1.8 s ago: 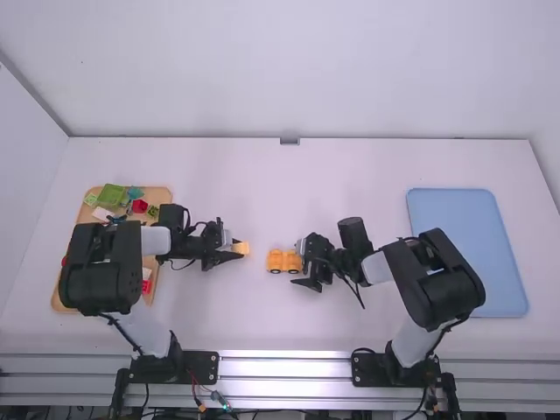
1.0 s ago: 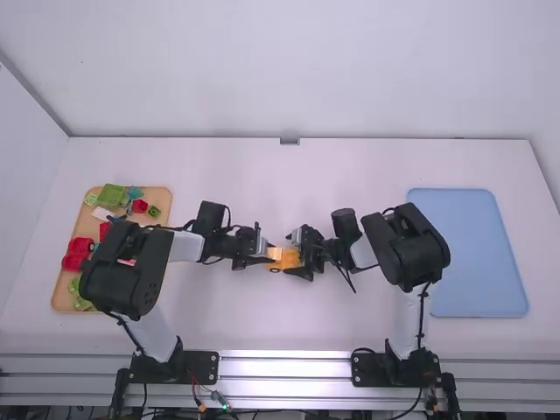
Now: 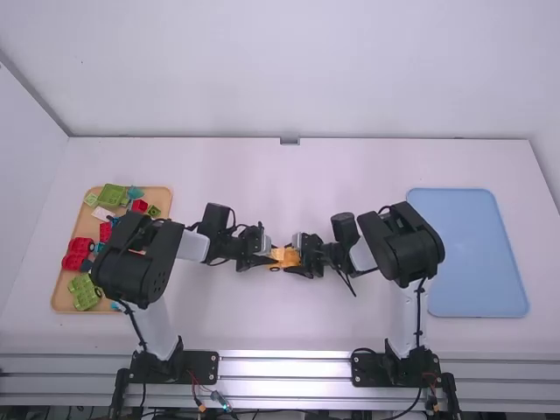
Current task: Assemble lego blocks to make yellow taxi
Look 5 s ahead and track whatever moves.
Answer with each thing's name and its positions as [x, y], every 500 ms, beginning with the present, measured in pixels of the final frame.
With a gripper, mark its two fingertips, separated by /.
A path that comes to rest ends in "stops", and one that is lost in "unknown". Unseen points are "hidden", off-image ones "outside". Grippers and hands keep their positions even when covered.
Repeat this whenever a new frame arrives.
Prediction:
robot's left gripper: [277, 251]/[277, 259] [277, 251]/[277, 260] [276, 249]/[277, 258] [276, 248]/[276, 260] [274, 249]/[275, 261] [274, 250]/[275, 262] [274, 247]/[275, 265] [273, 229]/[277, 263] [275, 249]/[275, 249] [275, 248]/[275, 248] [273, 239]/[273, 239]

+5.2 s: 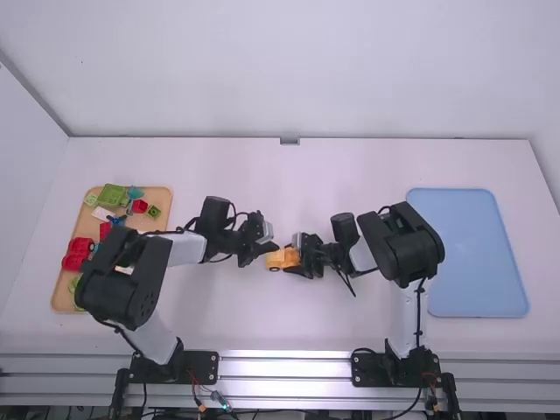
robot's left gripper: [278, 248]/[278, 248] [279, 252]/[279, 252] [279, 256]/[279, 256] [277, 255]/[277, 255] [277, 253]/[277, 253] [229, 193]/[249, 224] [192, 194]/[225, 207] [134, 242]/[171, 231] [96, 265]/[126, 253] [96, 269]/[108, 268] [94, 264]/[127, 260]
robot's right gripper: [285, 268]/[286, 248] [285, 268]/[286, 248] [285, 268]/[286, 248] [285, 268]/[286, 248] [285, 267]/[286, 248] [285, 272]/[287, 243] [296, 269]/[305, 238] [308, 247]/[321, 213] [309, 229]/[324, 194] [312, 222]/[329, 188] [313, 223]/[330, 189]

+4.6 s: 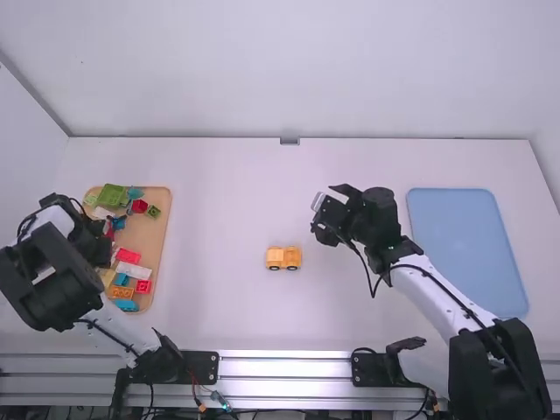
robot's left gripper: [96, 268]/[110, 267] [94, 263]/[129, 259] [108, 256]/[130, 251] [106, 264]/[120, 261] [100, 271]/[117, 269] [102, 273]/[116, 271] [105, 274]/[121, 272] [101, 273]/[117, 272] [99, 277]/[117, 275] [100, 278]/[118, 274] [106, 281]/[116, 278]

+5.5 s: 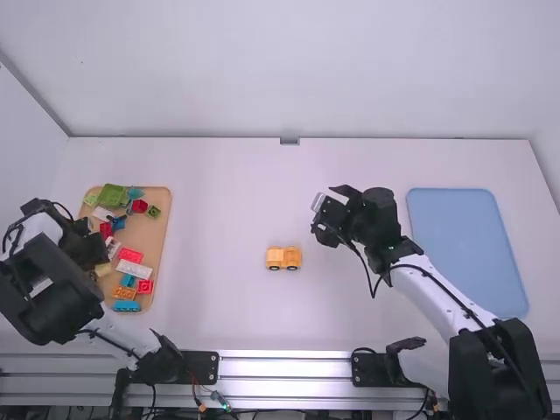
yellow lego brick: [102, 269] [151, 240] [237, 227] [266, 228] [303, 242] [323, 256] [324, 253] [326, 251] stops
robot's left gripper: [97, 266]/[107, 262] [144, 237]/[153, 235] [231, 221]/[239, 225] [267, 218]/[273, 223] [311, 235]/[314, 243] [322, 250]/[323, 258] [328, 245]/[329, 254] [327, 239]/[330, 265] [324, 228]/[328, 259] [289, 199]/[299, 230] [233, 188]/[251, 217]
robot's right gripper: [313, 223]/[330, 189] [308, 217]/[327, 183] [318, 202]/[346, 177] [340, 195]/[373, 176] [373, 209]/[414, 195] [389, 218]/[437, 205] [383, 212]/[428, 199] [384, 209]/[428, 197] [384, 209]/[428, 196] [359, 212]/[394, 193] [328, 235]/[337, 203]

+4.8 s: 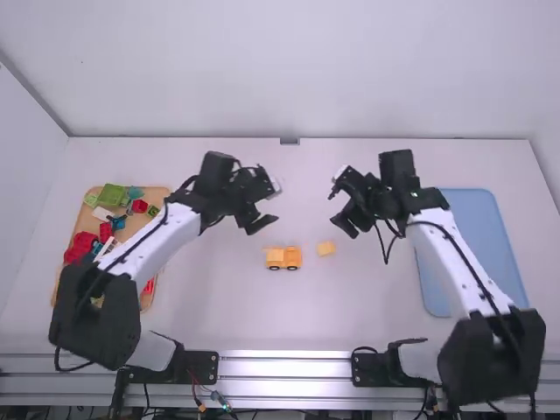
robot's left gripper: [261, 186]/[276, 218] [213, 182]/[238, 205] [211, 185]/[237, 205] [211, 185]/[237, 205] [211, 186]/[237, 205] [212, 185]/[238, 205] [211, 179]/[238, 200] stops
robot's right gripper: [333, 220]/[353, 190] [325, 250]/[327, 217] [327, 261]/[328, 229] [327, 260]/[328, 229] [326, 258]/[326, 235] [326, 258]/[328, 244] [319, 258]/[327, 246] [318, 258]/[323, 252] [317, 250]/[325, 248] [321, 248]/[329, 252] [324, 250]/[326, 258]

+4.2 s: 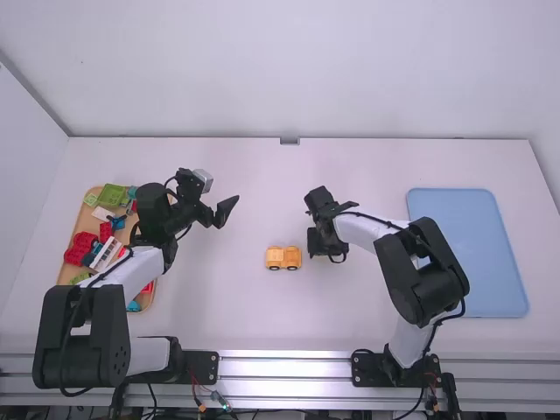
robot's left gripper: [211, 177]/[238, 196] [211, 177]/[238, 196] [210, 176]/[238, 195] [210, 176]/[238, 195] [211, 177]/[238, 196] [211, 177]/[238, 196] [231, 194]/[248, 224] [274, 217]/[275, 255] [284, 234]/[284, 268] stops
robot's right gripper: [318, 249]/[326, 249] [326, 253]/[331, 259] [323, 249]/[324, 257] [327, 246]/[333, 277] [318, 213]/[348, 233] [337, 216]/[367, 203] [337, 245]/[329, 213] [337, 250]/[327, 215] [320, 261]/[318, 228] [323, 265]/[326, 237] [322, 266]/[325, 241]

